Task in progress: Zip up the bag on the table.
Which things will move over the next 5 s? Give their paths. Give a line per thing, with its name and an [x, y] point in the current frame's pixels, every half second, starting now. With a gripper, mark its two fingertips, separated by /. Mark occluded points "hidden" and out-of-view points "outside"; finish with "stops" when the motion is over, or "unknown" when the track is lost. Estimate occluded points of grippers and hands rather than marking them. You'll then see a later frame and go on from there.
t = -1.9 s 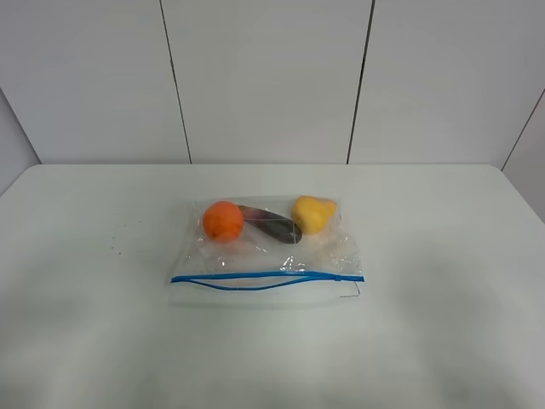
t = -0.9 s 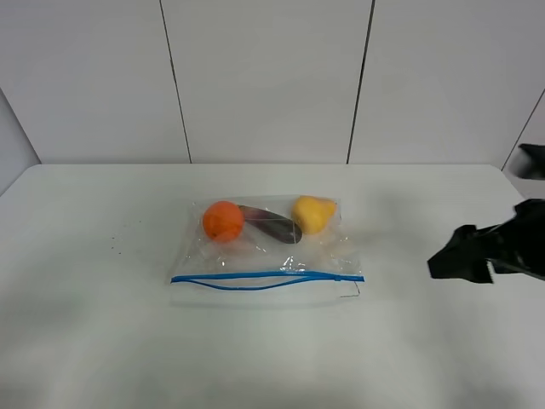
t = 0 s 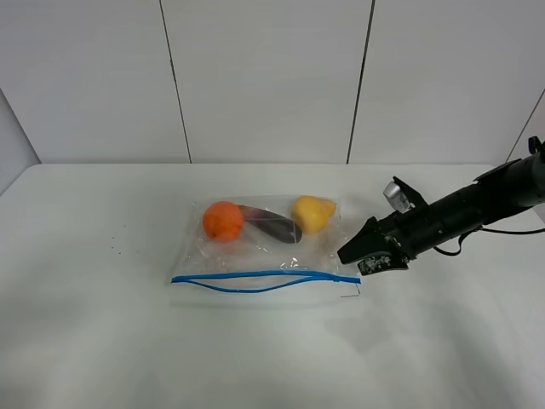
clear zip bag of produce with blue zipper: [267, 243] [267, 243] [267, 243] [266, 241] [265, 240] [264, 239] [266, 232] [269, 221] stops
left gripper: outside outside outside outside outside outside outside outside outside [51, 153]/[44, 173] [99, 173]/[107, 188]
right gripper: [339, 256]/[359, 269] [340, 258]/[363, 268] [333, 265]/[358, 273] [333, 264]/[349, 270] [334, 262]/[340, 267] [333, 261]/[336, 266] [332, 247]/[336, 252] [333, 224]/[336, 231] [334, 215]/[337, 222] [331, 217]/[334, 224] [329, 218]/[332, 225]

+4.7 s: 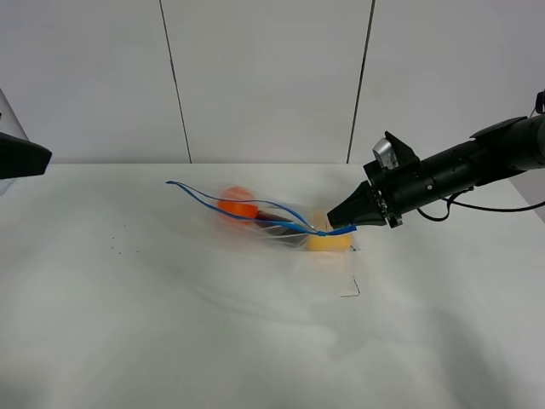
left gripper: [51, 153]/[44, 173] [137, 188]/[156, 199] [238, 141]/[264, 183] [279, 162]/[301, 202] [303, 174]/[323, 215] [300, 173]/[321, 218] [293, 170]/[315, 217] [292, 170]/[312, 218] [300, 174]/[312, 221] [298, 180]/[307, 223] [302, 182]/[307, 221]
right gripper: [329, 218]/[332, 225] [329, 218]/[332, 225] [329, 218]/[332, 225] [328, 218]/[332, 224] [328, 217]/[331, 224] [327, 215]/[330, 222] [325, 215]/[328, 221] [318, 217]/[322, 224] stops

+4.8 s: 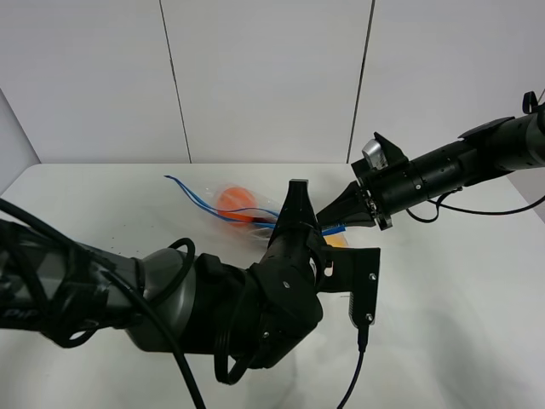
clear zip bag of produce with blue zipper: [264, 218] [264, 219] [264, 219] [264, 218] [266, 219] [263, 224] [262, 228] stops
left gripper: [299, 181]/[307, 223] [306, 184]/[309, 218] [307, 185]/[309, 214] [304, 182]/[306, 203] [297, 176]/[297, 189] [242, 166]/[242, 178] [189, 155]/[190, 167] [156, 147]/[158, 159] [141, 146]/[144, 158] [138, 145]/[140, 157] [135, 145]/[138, 157]

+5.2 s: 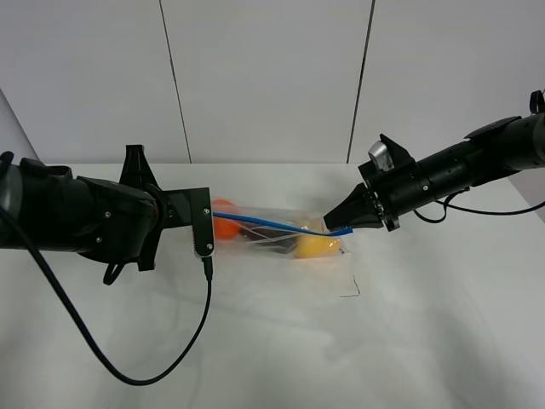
left gripper: [135, 146]/[137, 158] [124, 145]/[148, 185] [86, 107]/[150, 208] [75, 63]/[139, 155] [81, 98]/[123, 158] [65, 140]/[103, 184] [37, 173]/[75, 209] [17, 196]/[45, 217] [5, 197]/[20, 215] outside outside

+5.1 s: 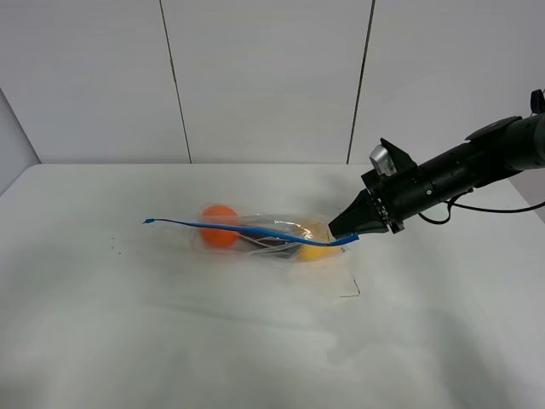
clear zip bag of produce with blue zipper: [262, 236] [261, 234] [261, 233] [261, 233] [261, 233] [261, 233] [261, 233] [260, 234] [258, 237] [256, 268] [254, 277]
right gripper: [330, 228]/[334, 236] [328, 225]/[332, 232] [327, 223]/[331, 231] [327, 223]/[331, 231] [327, 223]/[331, 231] [325, 222]/[333, 231] [323, 220]/[336, 232] [321, 218]/[341, 234] [320, 219]/[350, 239] [350, 223]/[390, 235] [402, 231]/[454, 228]

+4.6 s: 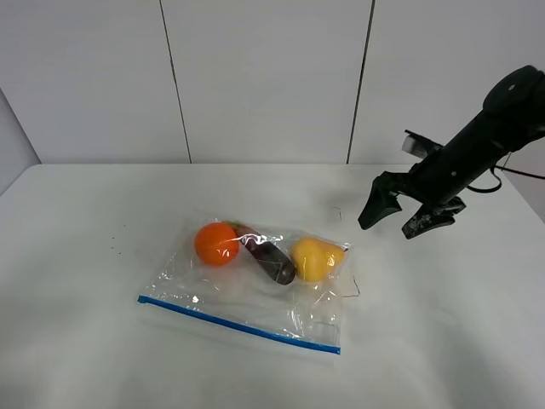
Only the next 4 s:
right gripper: [361, 224]/[404, 233] [418, 233]/[473, 227] [451, 221]/[513, 207] [473, 223]/[511, 219] outside outside outside outside outside

